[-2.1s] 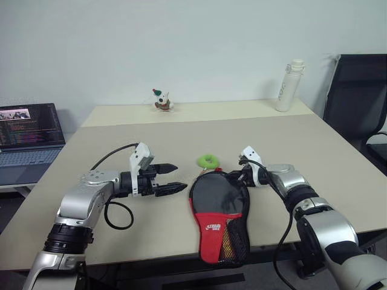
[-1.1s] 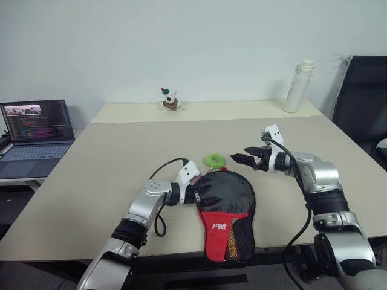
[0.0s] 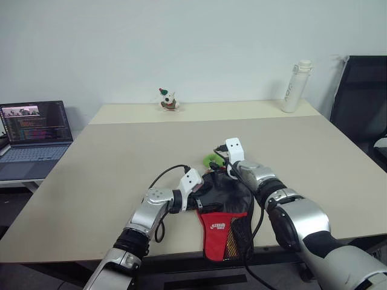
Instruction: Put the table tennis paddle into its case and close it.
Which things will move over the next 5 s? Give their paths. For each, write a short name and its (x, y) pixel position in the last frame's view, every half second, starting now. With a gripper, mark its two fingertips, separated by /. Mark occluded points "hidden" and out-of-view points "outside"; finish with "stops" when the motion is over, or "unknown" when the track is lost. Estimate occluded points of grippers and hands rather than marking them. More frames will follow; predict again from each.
red and black paddle case: (227, 214) (227, 214) (229, 214) (230, 214) (234, 215) (238, 216) (238, 216) (234, 215) stops
green plush ring zipper pull: (213, 161) (211, 160) (220, 156) (242, 151) (275, 166) (289, 193) (283, 213) (276, 210) stops
left gripper: (213, 186)/(223, 205) (209, 187)/(221, 208) (218, 189)/(229, 205) (224, 189)/(236, 205) (229, 188)/(241, 205) (233, 188)/(245, 205) (233, 188)/(245, 205) (223, 186)/(235, 203) (186, 184)/(195, 204) stops
right gripper: (216, 158)/(209, 164) (213, 162)/(209, 166) (221, 159)/(218, 162) (243, 154)/(240, 157) (280, 167)/(278, 170) (297, 198)/(295, 201) (291, 209)/(287, 213) (281, 165)/(273, 172) (248, 169)/(242, 175) (245, 173)/(241, 177) (243, 175)/(241, 177)

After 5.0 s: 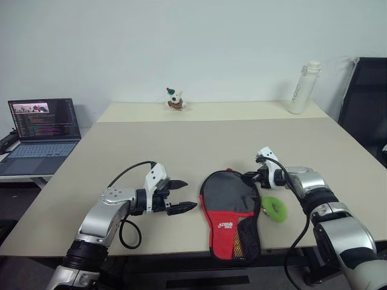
red and black paddle case: (232, 214) (229, 206) (226, 204) (224, 203) (226, 204) (229, 204) (230, 204) (230, 204) (232, 205) stops
green plush ring zipper pull: (274, 209) (270, 205) (268, 204) (267, 204) (268, 204) (270, 205) (272, 205) (272, 206) (275, 228) (267, 240) (260, 252)
left gripper: (188, 184)/(198, 204) (191, 182)/(201, 203) (192, 183)/(201, 204) (193, 183)/(201, 204) (208, 175)/(217, 197) (226, 177)/(232, 198) (229, 180)/(235, 202) (229, 182)/(234, 205) (231, 184)/(236, 206) (232, 184)/(238, 206) (234, 184)/(239, 206)
right gripper: (243, 175)/(241, 177) (241, 165)/(238, 167) (237, 163)/(235, 165) (235, 161)/(232, 165) (238, 151)/(224, 158) (280, 176)/(264, 186) (281, 200)/(263, 207) (272, 203)/(270, 205) (274, 227)/(271, 230) (267, 241)/(265, 250) (260, 256)/(260, 271)

